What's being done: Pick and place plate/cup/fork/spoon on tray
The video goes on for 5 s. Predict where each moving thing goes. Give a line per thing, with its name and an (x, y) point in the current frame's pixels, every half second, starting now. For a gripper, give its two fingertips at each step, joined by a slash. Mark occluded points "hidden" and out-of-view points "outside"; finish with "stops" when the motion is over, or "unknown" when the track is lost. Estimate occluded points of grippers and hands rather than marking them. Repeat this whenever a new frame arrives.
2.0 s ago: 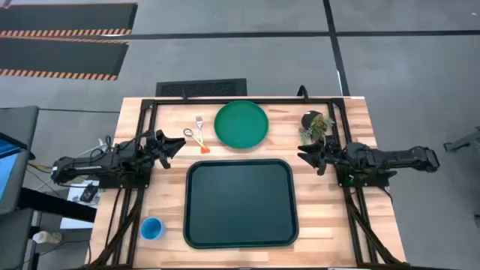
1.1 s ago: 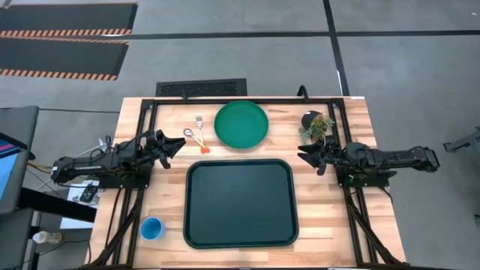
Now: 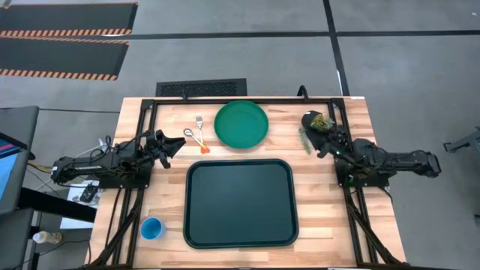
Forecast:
robot's left gripper: (185, 139)/(185, 142) (182, 135)/(183, 137) (182, 136)/(184, 144) (181, 138)/(186, 147) (190, 143)/(195, 152) (203, 144)/(209, 152) (206, 146)/(211, 154) (206, 148)/(211, 156) (196, 142)/(203, 150) (194, 138)/(202, 145) (200, 139)/(207, 146)
robot's right gripper: (305, 131)/(307, 127) (307, 129)/(307, 126) (299, 114)/(304, 108) (277, 114)/(287, 107) (287, 138)/(298, 133) (302, 148)/(313, 143) (306, 140)/(317, 135) (298, 142)/(309, 136) (295, 153)/(305, 148) (290, 147)/(300, 142) (282, 141)/(292, 137)

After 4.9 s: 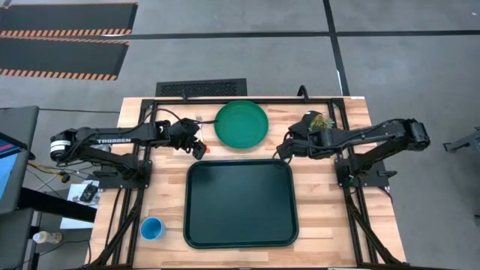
spoon with orange handle: (196, 140) (196, 140) (196, 140) (196, 140) (196, 140) (196, 140) (196, 140) (197, 140) (200, 137) (206, 135) (213, 148)
robot's left gripper: (198, 139)/(206, 145) (199, 140)/(207, 146) (194, 140)/(203, 145) (188, 142)/(197, 145) (186, 136)/(196, 136) (190, 135)/(199, 134) (194, 138)/(204, 136) (197, 137)/(201, 135) (200, 135)/(200, 135) (204, 132)/(204, 132) (223, 146)/(223, 146)
robot's right gripper: (284, 141)/(294, 136) (281, 144)/(290, 139) (275, 143)/(284, 137) (272, 142)/(281, 136) (270, 140)/(279, 134) (270, 138)/(279, 132) (270, 137)/(279, 132) (270, 137)/(279, 132) (270, 137)/(279, 132) (269, 137)/(278, 132) (253, 138)/(258, 127)

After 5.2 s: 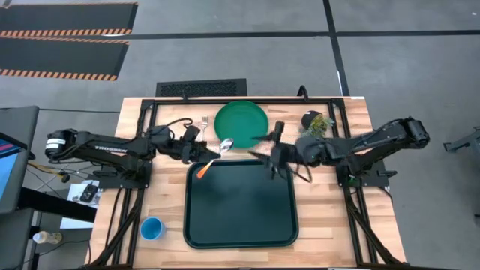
spoon with orange handle: (216, 157) (220, 161) (224, 166) (233, 172) (237, 172) (235, 169) (235, 166) (236, 161) (240, 146) (259, 169) (251, 192)
robot's left gripper: (219, 157)/(219, 157) (217, 163)/(217, 163) (226, 164)/(226, 164) (240, 172)/(240, 172) (241, 169)/(241, 169) (243, 162)/(243, 162) (244, 157)/(244, 157) (245, 155)/(244, 155) (240, 169)/(239, 170) (224, 180)/(224, 181) (203, 161)/(204, 164)
robot's right gripper: (249, 150)/(251, 136) (248, 159)/(249, 146) (247, 159)/(249, 145) (248, 160)/(249, 147) (248, 159)/(249, 149) (250, 156)/(251, 148) (252, 150)/(252, 149) (253, 146)/(253, 146) (257, 141)/(257, 141) (268, 159)/(268, 159) (262, 178)/(262, 178)

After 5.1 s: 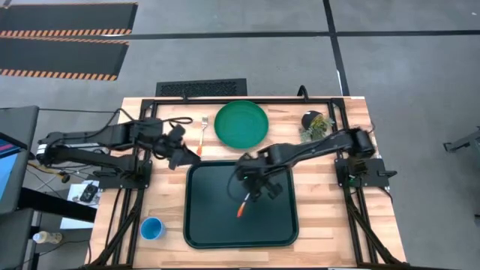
spoon with orange handle: (248, 197) (223, 208) (217, 209) (211, 213) stops
robot's left gripper: (199, 158)/(200, 160) (189, 151)/(190, 154) (189, 149)/(191, 152) (190, 149)/(191, 151) (190, 147)/(191, 150) (190, 148)/(192, 150) (196, 168)/(199, 172) (201, 178)/(204, 183) (199, 183)/(201, 188) (204, 188)/(206, 193) (204, 193)/(206, 198)
robot's right gripper: (254, 182)/(254, 182) (226, 193)/(226, 193) (217, 195)/(217, 195) (213, 199)/(211, 198) (212, 201)/(209, 199) (218, 205)/(214, 201) (250, 198)/(247, 194) (279, 161)/(277, 155) (304, 163)/(304, 157) (303, 169)/(303, 163) (303, 169)/(303, 163)

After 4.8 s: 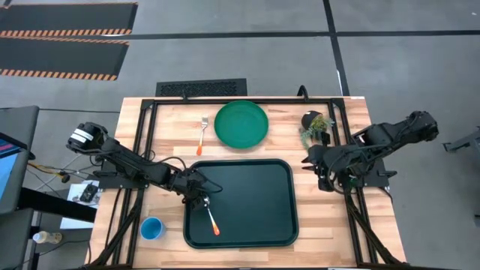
robot's left gripper: (204, 192)/(206, 197) (204, 196)/(205, 198) (204, 197)/(205, 197) (204, 194)/(204, 194) (204, 193)/(204, 194) (205, 191)/(206, 194) (208, 159)/(212, 162) (198, 129)/(207, 133) (200, 132)/(210, 135) (201, 133)/(205, 134) (202, 132)/(202, 132)
robot's right gripper: (303, 169)/(303, 163) (303, 169)/(303, 162) (302, 167)/(302, 161) (302, 167)/(302, 161) (302, 167)/(302, 161) (302, 167)/(302, 161) (300, 159)/(301, 152) (297, 154)/(299, 148) stops

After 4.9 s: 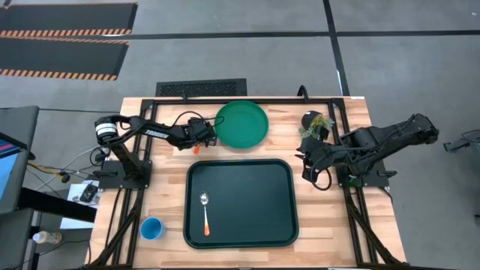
fork with orange handle: (200, 135) (202, 130) (213, 159) (224, 189) (224, 203) (220, 205) (218, 207) stops
robot's left gripper: (202, 132)/(202, 132) (206, 127)/(206, 127) (217, 156)/(217, 156) (230, 185)/(230, 185) (219, 202)/(220, 202) (218, 201)/(219, 201) (217, 204)/(218, 204) (217, 206)/(217, 206) (218, 206)/(219, 206) (214, 205)/(221, 206) (212, 187)/(223, 190)
robot's right gripper: (295, 156)/(297, 150) (295, 156)/(297, 150) (293, 156)/(295, 150) (292, 157)/(294, 151) (294, 164)/(295, 158) (292, 166)/(294, 160) (292, 166)/(293, 160) (292, 166)/(293, 160) (292, 166)/(293, 160) (292, 166)/(293, 160) (289, 144)/(294, 138)

